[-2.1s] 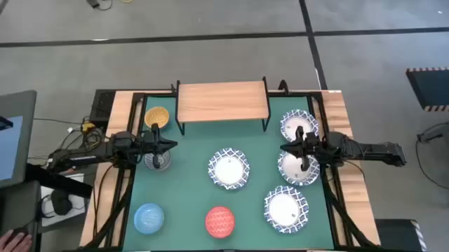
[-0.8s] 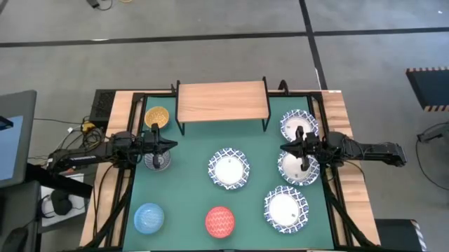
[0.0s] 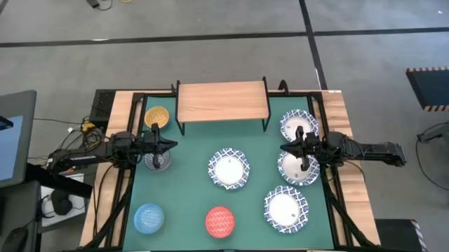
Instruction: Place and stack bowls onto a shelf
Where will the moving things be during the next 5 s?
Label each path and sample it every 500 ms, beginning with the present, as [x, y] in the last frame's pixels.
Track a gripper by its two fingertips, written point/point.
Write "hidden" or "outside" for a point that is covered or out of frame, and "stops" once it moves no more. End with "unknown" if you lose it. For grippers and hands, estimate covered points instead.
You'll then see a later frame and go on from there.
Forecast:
blue-rimmed white plate: [299, 127] [299, 127] [299, 127] [299, 127] [299, 127] [299, 126] [299, 126] [300, 126] [300, 121] [300, 94] [260, 74]
robot's left gripper: [178, 144]/[178, 144] [173, 128]/[173, 128] [170, 109]/[170, 109] [189, 100]/[189, 100] [190, 99]/[190, 99] [187, 96]/[188, 98] [183, 96]/[186, 98] stops
robot's right gripper: [280, 148]/[280, 147] [280, 139]/[281, 138] [296, 112]/[297, 111] [289, 102]/[290, 102] [297, 104]/[301, 104] [289, 112]/[299, 115] [283, 113]/[292, 118] [283, 115]/[288, 117] [287, 111]/[288, 111] [287, 81]/[287, 81] [242, 77]/[242, 76]

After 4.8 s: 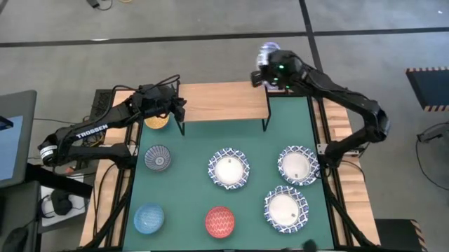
blue-rimmed white plate: [270, 66] [246, 86] [245, 92] [245, 95] stops
blue-rimmed white plate: [229, 169] [229, 169] [229, 169] [229, 169] [229, 169] [229, 169] [234, 170] [240, 169] [246, 156] [244, 141] [246, 90]
robot's left gripper: [184, 99]/[186, 100] [183, 101]/[185, 103] [183, 102]/[185, 103] [184, 111]/[186, 113] [202, 137]/[205, 141] [211, 157]/[214, 160] [218, 163]/[218, 164] [228, 155]/[228, 155] [235, 143]/[235, 143] [227, 131]/[229, 135] [219, 115]/[223, 122]
robot's right gripper: [258, 67]/[258, 67] [237, 96]/[237, 96] [234, 106]/[236, 104] [227, 106]/[234, 98] [243, 89]/[251, 82] [257, 101]/[264, 93] [264, 118]/[271, 111] [258, 146]/[262, 137] [253, 150]/[255, 142] [252, 124]/[253, 124] [257, 85]/[258, 85]

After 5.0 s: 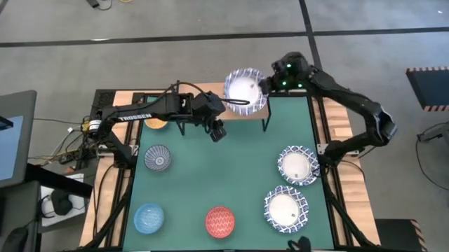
blue-rimmed white plate: [298, 166] [298, 166] [298, 166] [298, 166] [298, 166] [296, 164] [289, 163] [279, 160] [269, 152] [255, 131] [248, 90]
robot's left gripper: [219, 115]/[223, 122] [213, 115]/[217, 122] [214, 115]/[217, 123] [220, 119]/[223, 127] [221, 120]/[223, 128] [220, 121]/[222, 128] [220, 121]/[222, 128] [220, 121]/[222, 128] [221, 122]/[224, 129] [224, 126]/[226, 130] [219, 129]/[221, 133]
robot's right gripper: [257, 85]/[258, 85] [258, 85]/[262, 85] [272, 88]/[280, 87] [278, 123]/[287, 120] [291, 149]/[299, 144] [297, 153]/[302, 146] [297, 151]/[297, 151] [287, 149]/[288, 148] [278, 143]/[278, 142] [263, 119]/[263, 119] [260, 81]/[260, 81]

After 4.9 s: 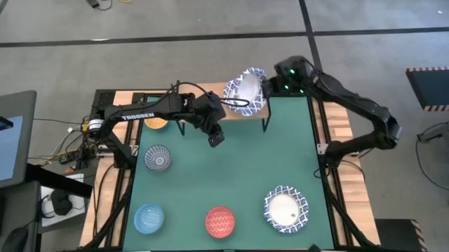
blue-rimmed white plate: [286, 209] [286, 209] [286, 209] [286, 209] [286, 209] [286, 209] [284, 208] [281, 206] [272, 196] [265, 178] [264, 166]
robot's left gripper: [221, 128]/[223, 132] [212, 132]/[214, 135] [214, 130]/[216, 133] [217, 130]/[219, 133] [218, 132]/[220, 136] [229, 138]/[231, 141] [245, 155]/[247, 158] [247, 162]/[249, 166] [248, 166]/[251, 173] [245, 166]/[250, 172] [246, 165]/[246, 165]
robot's right gripper: [262, 83]/[262, 82] [256, 81]/[260, 80] [260, 81]/[268, 78] [258, 98]/[264, 95] [271, 110]/[277, 106] [289, 164]/[292, 158] [294, 190]/[296, 184] [292, 195]/[293, 192] [280, 183]/[280, 183] [278, 165]/[279, 165] [277, 161]/[278, 161]

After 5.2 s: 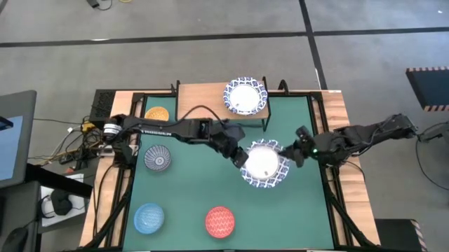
blue-rimmed white plate: [265, 163] [258, 148] [251, 133] [245, 118] [245, 107] [245, 96] [245, 90] [244, 94] stops
robot's left gripper: [246, 157]/[246, 157] [237, 135]/[237, 135] [232, 122]/[232, 122] [229, 112]/[229, 112] [224, 86]/[227, 86] [212, 71]/[215, 73] [209, 78]/[213, 81] [207, 79]/[211, 82] [200, 82]/[205, 85] [183, 92]/[189, 96] [180, 94]/[187, 98]
robot's right gripper: [278, 154]/[279, 152] [287, 148]/[286, 137] [267, 143]/[265, 134] [256, 130]/[256, 129] [258, 113]/[258, 113] [247, 104]/[248, 104] [244, 105]/[246, 99] [238, 111]/[240, 100] [238, 95]/[240, 92] [238, 100]/[241, 97] [250, 86]/[253, 83]

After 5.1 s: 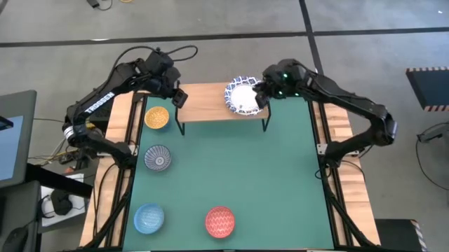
red patterned bowl: [220, 222] [220, 222] [220, 222] [220, 222] [220, 222] [222, 221] [222, 219] [219, 212] [215, 200] [208, 187] [203, 155]
robot's left gripper: [179, 93]/[185, 98] [178, 113]/[184, 117] [196, 152]/[201, 158] [206, 178]/[208, 187] [204, 194]/[206, 203] [203, 196]/[204, 206] [201, 197]/[204, 206] [204, 192]/[207, 200] [207, 186]/[211, 193] [205, 183]/[205, 183] [195, 125]/[195, 125]
robot's right gripper: [252, 90]/[255, 87] [245, 129]/[246, 125] [232, 166]/[232, 158] [231, 197]/[234, 189] [228, 212]/[233, 204] [231, 215]/[234, 209] [233, 213]/[233, 212] [228, 201]/[229, 200] [223, 188]/[223, 188] [216, 185]/[218, 183] [227, 149]/[233, 141]

